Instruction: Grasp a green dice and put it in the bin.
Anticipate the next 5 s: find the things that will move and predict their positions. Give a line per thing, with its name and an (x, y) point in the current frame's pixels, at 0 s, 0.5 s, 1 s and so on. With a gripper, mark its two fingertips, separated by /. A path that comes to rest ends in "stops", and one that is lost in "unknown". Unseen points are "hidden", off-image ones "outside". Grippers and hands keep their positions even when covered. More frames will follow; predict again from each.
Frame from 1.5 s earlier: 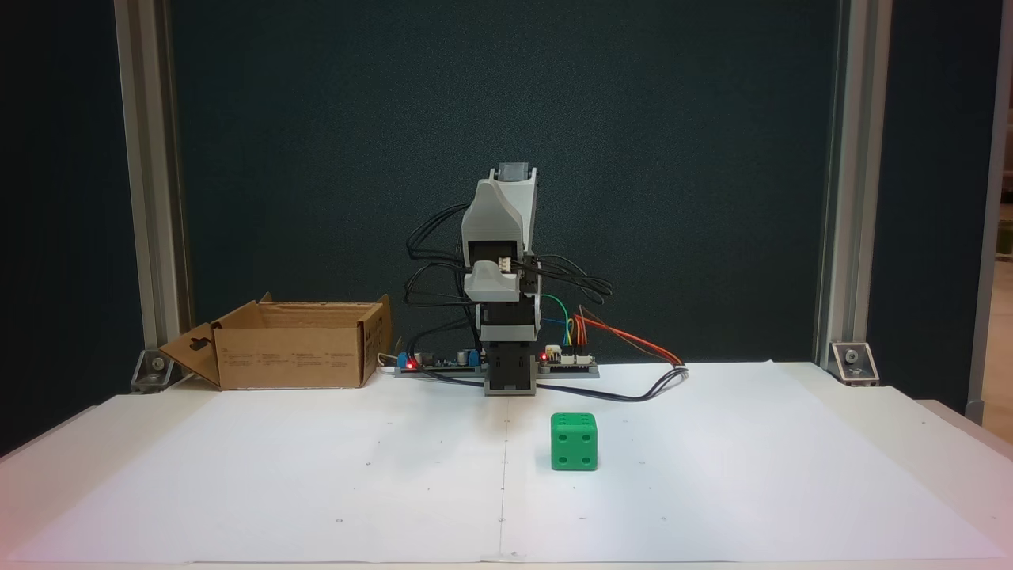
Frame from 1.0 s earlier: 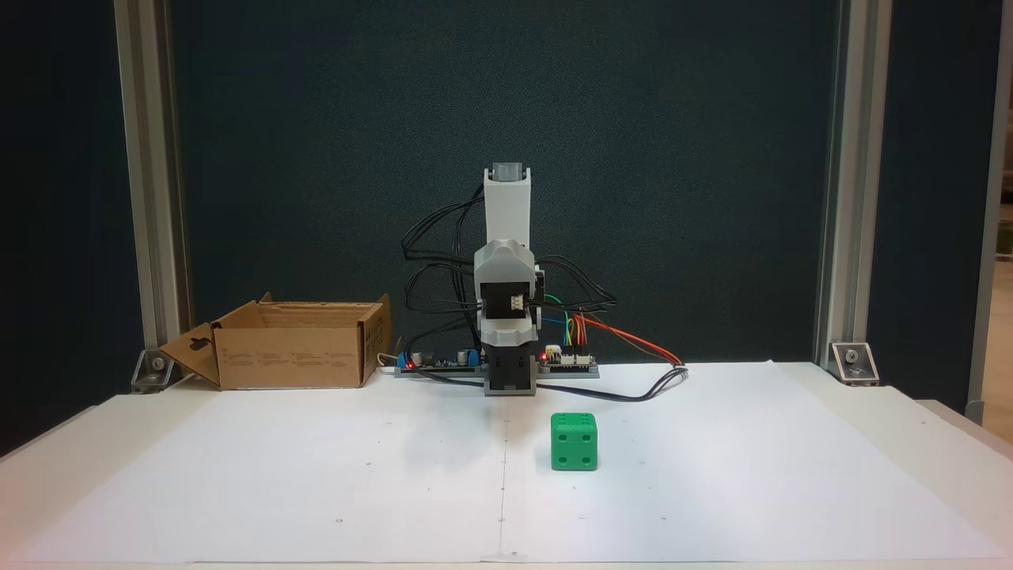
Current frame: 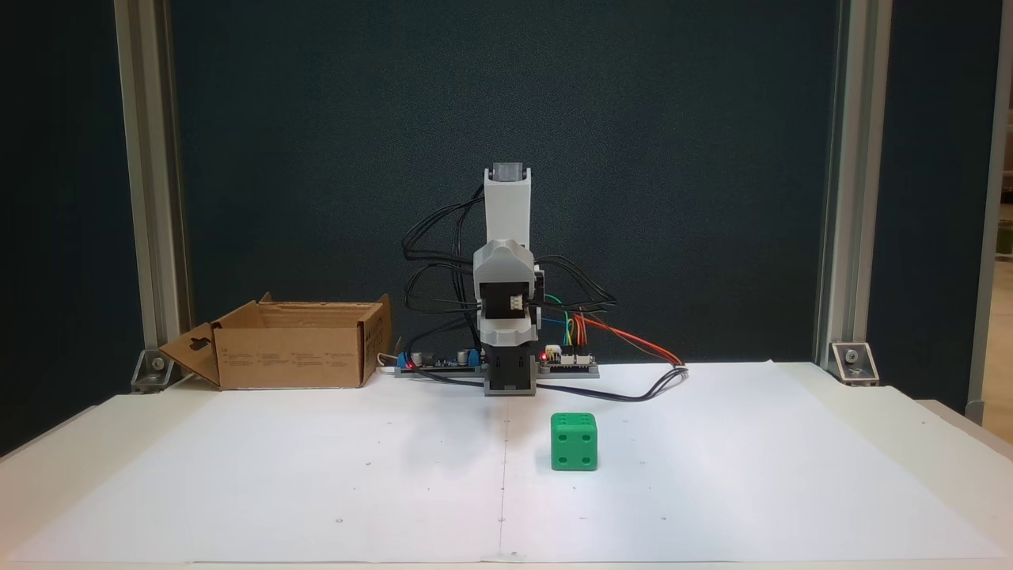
gripper: (510, 261)/(512, 328) (499, 275)/(502, 337) (556, 220)/(562, 271) (581, 302)/(577, 299) (577, 325)/(577, 317) (583, 375)/(583, 362) (582, 405)/(582, 386) (582, 428)/(583, 407) (582, 454)/(583, 429) (579, 472)/(580, 442) (576, 484)/(580, 454)

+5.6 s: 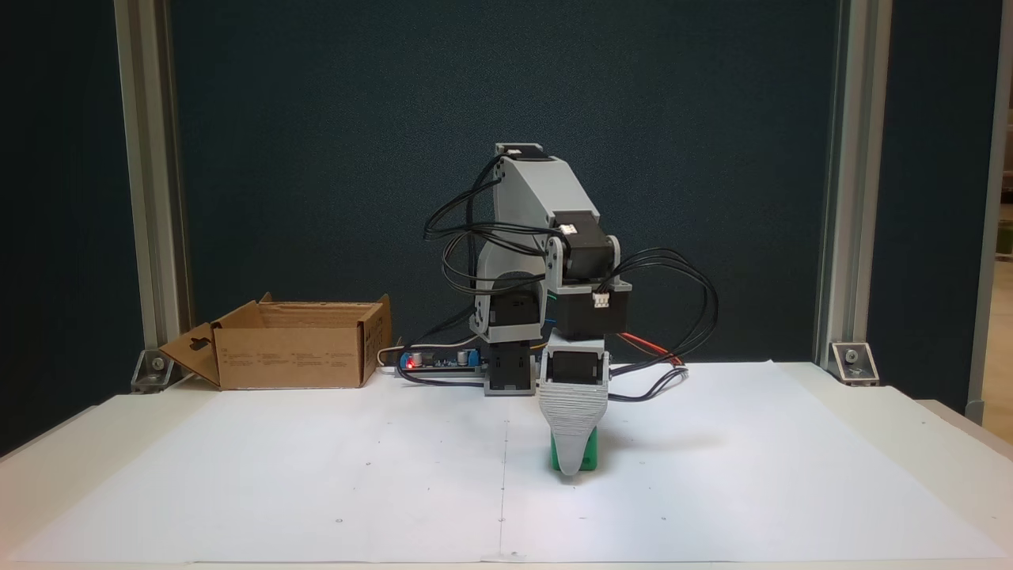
green dice: (575, 442) (575, 442) (572, 440) (570, 438) (515, 388) (423, 306) (332, 224) hidden hidden hidden hidden
gripper: (578, 489)/(582, 462) (573, 489)/(577, 466) (572, 483)/(576, 467) (572, 483)/(576, 467) (572, 402)/(576, 392) (490, 282)/(508, 284) (278, 212)/(307, 227) (270, 286)/(296, 290) (238, 302)/(292, 308) (270, 131)/(325, 183) (532, 234)/(534, 284)

